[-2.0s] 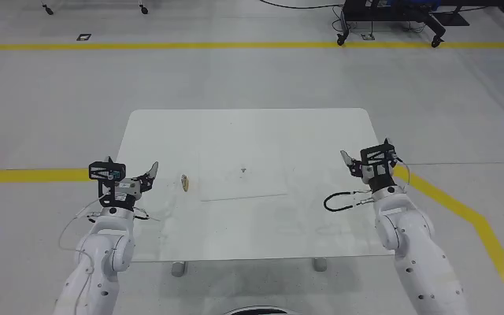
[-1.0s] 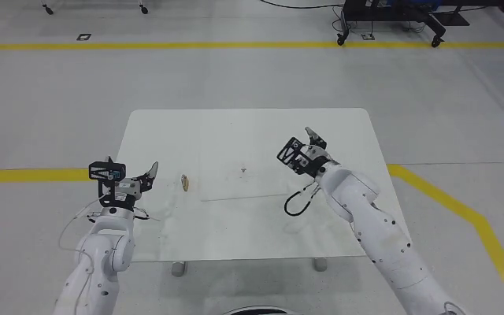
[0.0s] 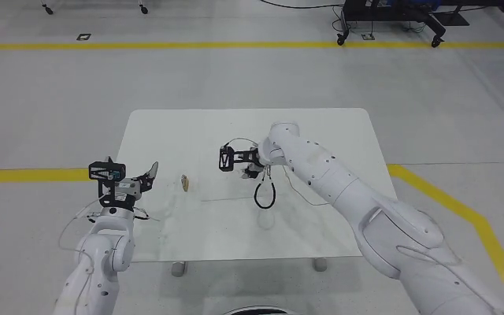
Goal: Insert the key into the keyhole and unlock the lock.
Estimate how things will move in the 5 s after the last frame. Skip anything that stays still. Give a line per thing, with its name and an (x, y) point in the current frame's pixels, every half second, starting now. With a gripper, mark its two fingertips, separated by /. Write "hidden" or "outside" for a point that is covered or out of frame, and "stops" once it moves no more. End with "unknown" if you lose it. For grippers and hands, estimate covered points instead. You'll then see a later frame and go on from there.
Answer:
small silver key: (243, 172) hidden (239, 158) (257, 139) (262, 141) (257, 142) (252, 144) (239, 154) (243, 162) stops
robot's left gripper: (108, 160)/(160, 164) (108, 160)/(160, 164) (108, 159)/(160, 164) (108, 160)/(160, 164) (108, 160)/(160, 164) (153, 154)/(171, 164) (199, 176)/(192, 188) (217, 166)/(205, 172) (223, 159)/(222, 171) (234, 154)/(236, 164) (239, 154)/(242, 160)
robot's right gripper: (244, 180)/(245, 157) (242, 176)/(243, 166) (242, 160)/(242, 160) (259, 140)/(259, 139) (269, 144)/(269, 144) (260, 141)/(260, 141) (255, 143)/(255, 143) (242, 152)/(242, 151) (245, 160)/(245, 159) stops

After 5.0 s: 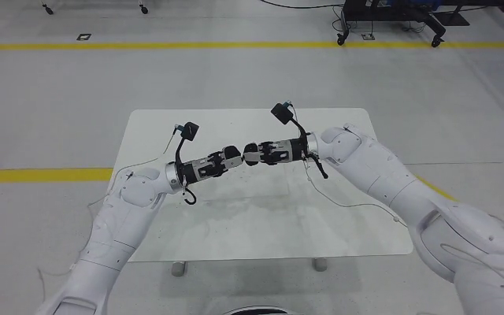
brass padlock: (185, 183) (185, 183) (185, 183) (185, 183) (185, 183) (185, 183) (185, 183) (186, 183) (188, 183) (189, 183) (196, 173)
robot's left gripper: (239, 154)/(242, 160) (241, 157)/(241, 158) (240, 157)/(240, 157) (238, 157)/(238, 157) (238, 157)/(238, 157) (235, 153)/(235, 155) (178, 156)/(180, 178) (168, 188)/(199, 199) (169, 175)/(200, 183) (185, 178)/(193, 180) (188, 175)/(188, 175)

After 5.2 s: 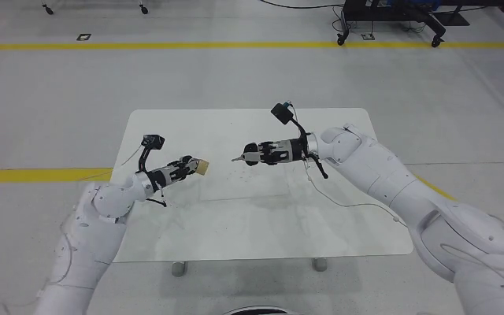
small silver key: (238, 159) (236, 155) (229, 136) (222, 134) (220, 137) (223, 132) (224, 128) (230, 127) (236, 119) (234, 122) (232, 127)
brass padlock: (200, 166) (194, 145) (213, 160) (221, 159) (216, 155) (211, 154) (212, 150) (214, 128) (211, 118) (214, 120) (216, 120)
robot's left gripper: (196, 162)/(197, 162) (184, 139)/(184, 139) (210, 156)/(210, 156) (219, 155)/(218, 155) (215, 145)/(215, 145) (221, 147)/(221, 147) (218, 141)/(218, 141) (216, 116)/(216, 116) (211, 106)/(211, 106) (217, 112)/(217, 112) (214, 107)/(214, 107)
robot's right gripper: (243, 156)/(243, 156) (243, 156)/(243, 156) (236, 134)/(236, 134) (228, 131)/(228, 131) (225, 140)/(225, 140) (231, 129)/(231, 129) (231, 128)/(231, 128) (237, 125)/(237, 125) (243, 120)/(243, 120) (242, 120)/(243, 119) (239, 133)/(239, 133)

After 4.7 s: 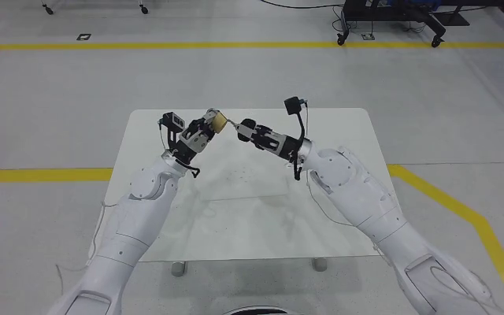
small silver key: (233, 124) (231, 129) (230, 132) (233, 131) (235, 130) (255, 134) (251, 134) (261, 140) (260, 157) (254, 168) (255, 169)
brass padlock: (217, 121) (215, 120) (216, 120) (221, 123) (224, 125) (236, 134) (244, 143) stops
robot's left gripper: (219, 110)/(218, 110) (212, 106)/(212, 106) (213, 107)/(213, 107) (220, 113)/(220, 112) (228, 117)/(227, 116) (239, 125)/(239, 124) (250, 137)/(249, 136) (250, 137)/(249, 136) (250, 137)/(250, 137) (249, 137)/(249, 136) (246, 143)/(246, 142)
robot's right gripper: (238, 127)/(238, 127) (237, 134)/(237, 134) (234, 135)/(234, 135) (237, 131)/(237, 131) (240, 132)/(240, 132) (261, 141)/(261, 142) (254, 136)/(254, 136) (261, 142)/(261, 142) (264, 168)/(264, 168) (256, 172)/(256, 172) (259, 166)/(259, 166)

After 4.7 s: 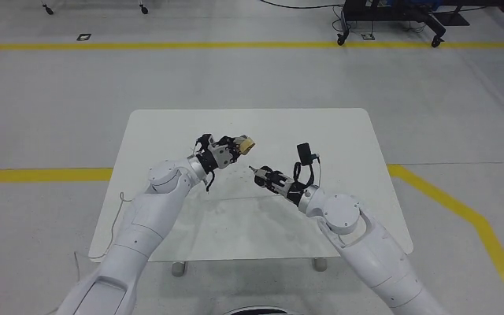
small silver key: (253, 169) (256, 168) (259, 167) (257, 168) (296, 157) (278, 181) (269, 190) (259, 177) (260, 172) stops
brass padlock: (245, 145) (244, 148) (244, 151) (241, 148) (241, 148) (241, 148) (243, 150) (247, 154) (250, 158) stops
robot's left gripper: (249, 138)/(249, 138) (246, 145)/(246, 144) (246, 144)/(245, 144) (243, 142)/(243, 141) (243, 142)/(243, 141) (243, 142)/(243, 141) (244, 144)/(244, 144) (249, 148)/(249, 148) (251, 152)/(251, 151) (253, 154)/(253, 153) (255, 156)/(255, 156)
robot's right gripper: (257, 171)/(257, 171) (260, 162)/(260, 163) (261, 169)/(261, 169) (261, 170)/(261, 170) (300, 160)/(300, 160) (282, 183)/(282, 183) (273, 191)/(273, 191) (263, 178)/(263, 179) (264, 172)/(265, 172) stops

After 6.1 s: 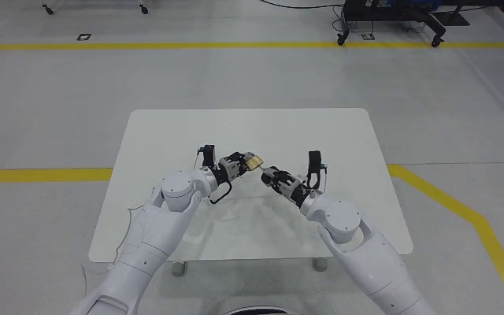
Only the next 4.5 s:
small silver key: (261, 168) (260, 167) (259, 164) (255, 157) (247, 149) (246, 153) (253, 159) (254, 161) stops
brass padlock: (253, 161) (254, 161) (253, 159) (248, 152) (238, 143) (237, 146) (244, 151) (246, 153) (248, 154) (250, 155)
robot's left gripper: (254, 156)/(254, 155) (257, 158)/(257, 157) (252, 149)/(252, 149) (250, 145)/(250, 144) (234, 133)/(234, 133) (236, 136)/(236, 136) (243, 141)/(243, 141) (243, 141)/(243, 141) (248, 145)/(248, 145) (242, 141)/(242, 141)
robot's right gripper: (265, 169)/(265, 170) (264, 169)/(264, 169) (266, 159)/(268, 180) (268, 157)/(271, 186) (266, 149)/(261, 182) (260, 166)/(260, 166) (256, 162)/(256, 162) stops

